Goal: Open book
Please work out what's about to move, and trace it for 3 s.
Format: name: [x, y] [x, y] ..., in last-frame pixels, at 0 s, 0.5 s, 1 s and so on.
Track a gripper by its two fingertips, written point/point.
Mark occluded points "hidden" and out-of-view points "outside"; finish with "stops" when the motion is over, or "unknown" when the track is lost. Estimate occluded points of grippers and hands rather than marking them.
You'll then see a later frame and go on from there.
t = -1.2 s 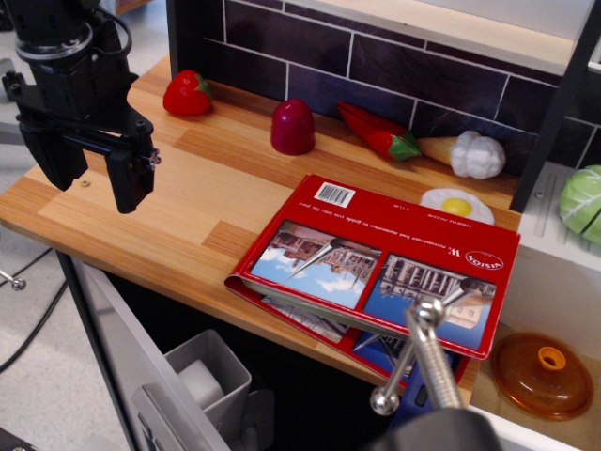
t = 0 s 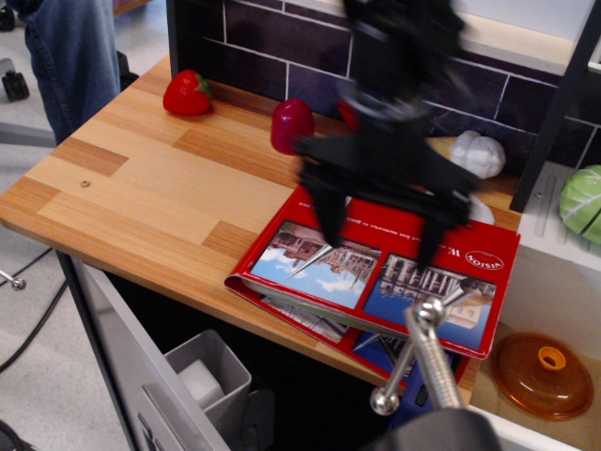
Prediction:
red spiral-bound book: [377, 273] [377, 273] [377, 273] [367, 256] [348, 227] [325, 214] [289, 222]
black robot gripper: [332, 244]/[423, 267] [411, 280]/[493, 311] [431, 295]/[505, 332] [375, 215]/[446, 255] [284, 85]/[354, 123] outside outside

